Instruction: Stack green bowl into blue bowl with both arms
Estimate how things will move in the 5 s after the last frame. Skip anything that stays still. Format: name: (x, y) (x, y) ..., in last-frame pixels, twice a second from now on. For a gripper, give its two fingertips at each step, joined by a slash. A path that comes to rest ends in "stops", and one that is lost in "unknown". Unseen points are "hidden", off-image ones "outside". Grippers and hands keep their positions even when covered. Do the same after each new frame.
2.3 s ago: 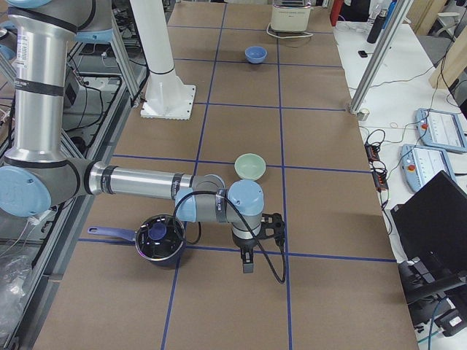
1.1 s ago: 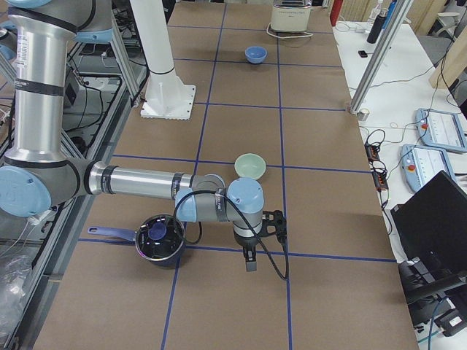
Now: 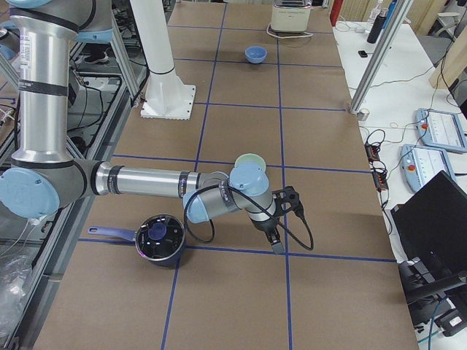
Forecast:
blue bowl: (255, 55) (255, 55) (255, 55) (255, 55) (256, 55) (258, 55) (259, 56) (262, 60) (259, 80) (257, 93) (256, 97)
left gripper: outside outside (271, 27)/(271, 24) (269, 36)/(269, 33) (266, 46)/(266, 43) (265, 48)/(265, 45) (264, 49)/(264, 48) (264, 54)/(264, 53) (261, 73)/(261, 72) (259, 84)/(259, 82) (258, 84)/(258, 81)
right gripper: (279, 253)/(278, 246) (281, 230)/(280, 223) (279, 212)/(278, 206) (278, 203)/(276, 197) stops

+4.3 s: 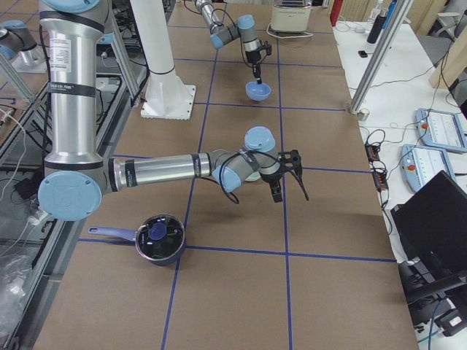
blue bowl: (258, 91) (256, 95) (255, 99) (254, 103) stops
green bowl: (250, 167) (250, 167) (250, 167) (250, 167) (250, 167) (250, 167) (249, 167) (249, 167) (249, 166) (254, 140) (260, 114)
right gripper: (279, 202)/(277, 196) (279, 202)/(277, 196) (279, 201)/(277, 196) (279, 201)/(277, 195) (274, 196)/(272, 191) (268, 191)/(267, 186) (263, 187)/(262, 181) (257, 183)/(256, 178) (251, 178)/(250, 174) (255, 152)/(255, 148) (259, 125)/(259, 122)

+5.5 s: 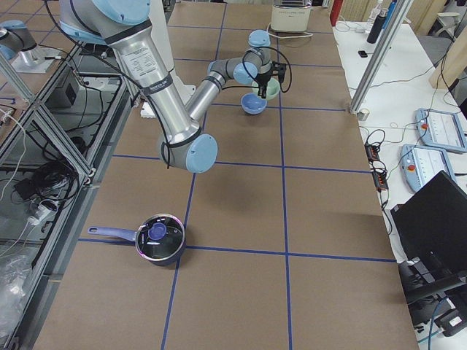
green bowl: (266, 88) (259, 93) (253, 97) stops
right gripper: (263, 98)/(263, 96) (257, 101)/(257, 99) (250, 104)/(250, 102) (251, 107)/(251, 104) (253, 110)/(252, 106) (260, 112)/(259, 108) (266, 114)/(265, 109) (286, 140)/(286, 135) (294, 175)/(294, 170) (271, 231)/(271, 225) (252, 260)/(252, 253)

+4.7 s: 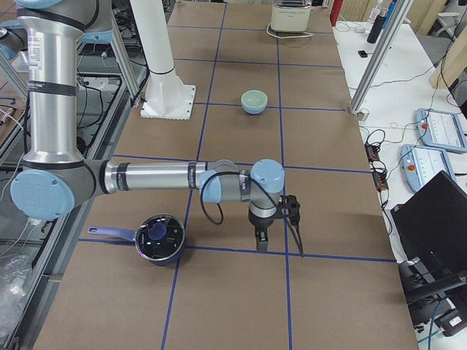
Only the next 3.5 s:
right gripper: (262, 252)/(262, 245) (246, 265)/(246, 258) (237, 273)/(237, 265) stops

